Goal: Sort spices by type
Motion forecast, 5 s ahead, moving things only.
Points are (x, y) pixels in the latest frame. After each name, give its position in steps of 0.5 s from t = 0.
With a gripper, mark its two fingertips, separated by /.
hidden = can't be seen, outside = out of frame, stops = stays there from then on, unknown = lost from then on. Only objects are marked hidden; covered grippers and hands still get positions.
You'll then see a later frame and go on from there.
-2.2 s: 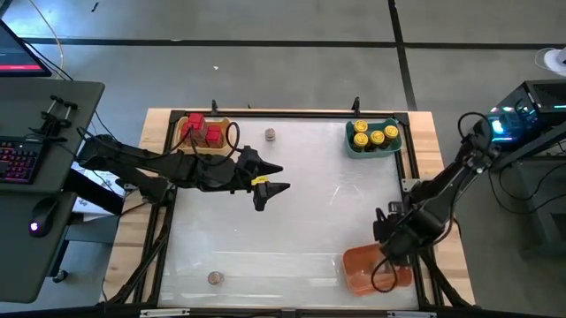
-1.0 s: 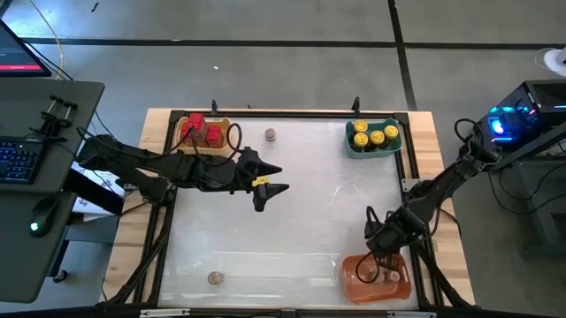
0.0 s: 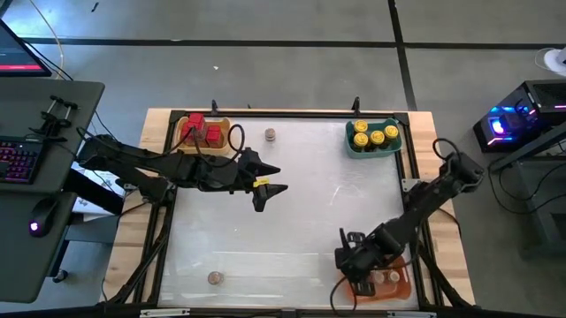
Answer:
orange tray: (376, 279) (370, 273) stops
robot's left gripper: (281, 171)/(288, 186) (280, 171)/(287, 187) (280, 171)/(287, 187) (270, 163)/(276, 177) (218, 245)/(219, 264) (210, 272)/(210, 293) (202, 284)/(204, 294) (209, 285)/(209, 285) (238, 260)/(238, 260) (246, 238)/(246, 238) (248, 264)/(248, 264)
robot's right gripper: (350, 272)/(350, 272) (343, 255)/(343, 255) (341, 254)/(341, 254) (326, 220)/(326, 220) (315, 178)/(318, 173) (313, 176)/(319, 163) (316, 177)/(321, 163) (316, 177)/(321, 163) (322, 178)/(327, 164) (322, 175)/(328, 161) (319, 173)/(325, 159)

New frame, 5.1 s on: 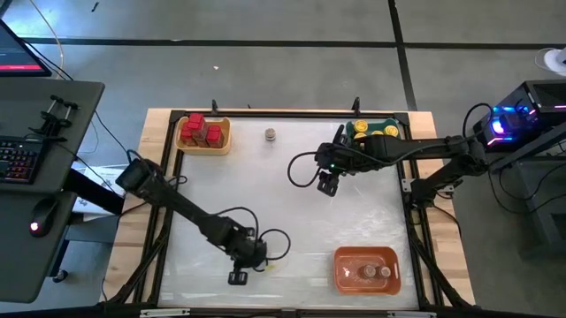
small clear spice jar: hidden (290, 242) (292, 242) (303, 236) (321, 225) hidden hidden hidden hidden hidden hidden
robot's left gripper: (250, 266)/(250, 266) (274, 248)/(274, 248) (270, 236)/(270, 236) (286, 251)/(286, 251) (311, 230)/(311, 230) (273, 223)/(273, 223) (276, 205)/(276, 205) (275, 206)/(275, 206) (275, 205)/(275, 205) (275, 197)/(275, 197) (275, 187)/(275, 187)
robot's right gripper: (319, 173)/(325, 159) (327, 174)/(333, 161) (329, 168)/(336, 155) (329, 166)/(336, 152) (333, 166)/(341, 153) (325, 208)/(331, 198) (321, 231)/(318, 217) (324, 232)/(320, 218) (322, 230)/(320, 220) (346, 237)/(347, 226) (357, 269)/(358, 257)

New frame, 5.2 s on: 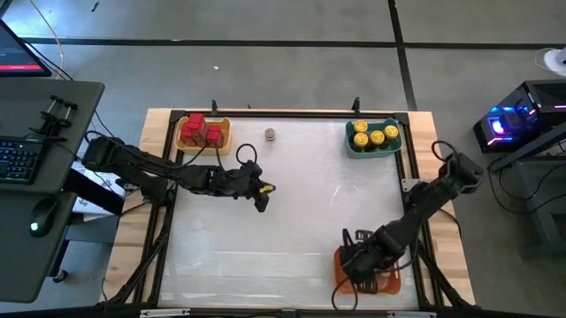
robot's left gripper: (276, 188)/(276, 188) (275, 189)/(275, 189) (275, 190)/(275, 190) (275, 190)/(275, 190) (275, 190)/(275, 190) (275, 190)/(275, 190) (275, 190)/(275, 190) (271, 189)/(271, 189) (248, 168)/(248, 168) (248, 166)/(248, 166) (248, 163)/(248, 163)
robot's right gripper: (358, 274)/(358, 262) (353, 277)/(352, 262) (358, 281)/(357, 266) (349, 275)/(349, 271) (339, 267)/(339, 267) (343, 272)/(343, 272) (351, 279)/(351, 279) (338, 252)/(338, 252) (277, 168)/(282, 162) (271, 131)/(282, 128) (264, 131)/(275, 125)

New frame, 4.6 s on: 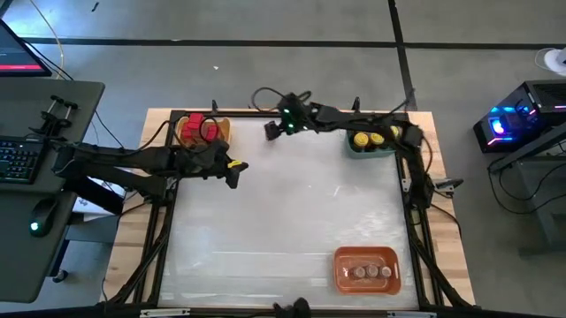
small clear spice jar: hidden hidden hidden hidden (262, 132) (262, 134) (262, 148) (264, 163) (284, 199) (301, 229) (301, 229)
robot's right gripper: (268, 130)/(279, 126) (265, 134)/(276, 128) (270, 134)/(279, 128) (271, 131)/(274, 129) (277, 135)/(277, 134) (252, 125)/(252, 125) (262, 128)/(262, 128) (266, 156)/(266, 156) (292, 190)/(292, 190) (315, 191)/(315, 191) (307, 218)/(307, 218)

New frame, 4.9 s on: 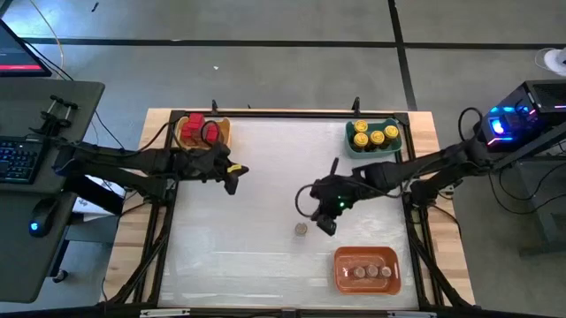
robot's left gripper: (248, 169)/(248, 169) (250, 165)/(250, 165) (257, 172)/(257, 172) (270, 170)/(270, 170) (270, 170)/(270, 170) (269, 166)/(269, 166) (268, 160)/(268, 160) stops
robot's right gripper: (312, 218)/(312, 218) (300, 233)/(296, 218) (302, 231)/(299, 213) (303, 236)/(299, 219) (300, 236)/(297, 224) (314, 229)/(312, 218) (355, 269)/(354, 257) (344, 277)/(342, 264) stops

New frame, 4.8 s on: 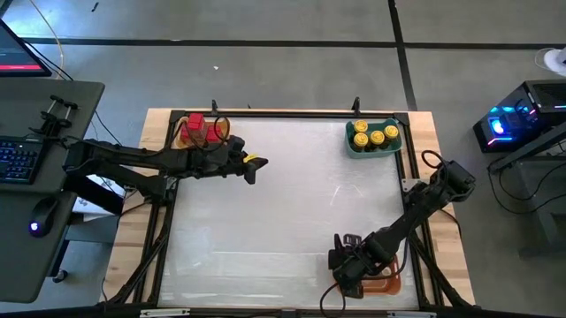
robot's left gripper: (268, 161)/(268, 161) (267, 162)/(267, 162) (267, 159)/(267, 159) (257, 161)/(257, 161) (235, 174)/(235, 174) (234, 169)/(234, 169) (235, 170)/(235, 170) (235, 179)/(235, 179) (228, 179)/(228, 179) (221, 172)/(221, 172) (222, 173)/(222, 173)
robot's right gripper: (343, 278)/(343, 265) (344, 280)/(344, 263) (356, 278)/(354, 260) (347, 236)/(350, 223) (343, 180)/(343, 179) (360, 184)/(360, 184) (343, 167)/(343, 167) (351, 174)/(351, 174) (349, 180)/(349, 180) (358, 176)/(358, 176) (357, 180)/(357, 180)

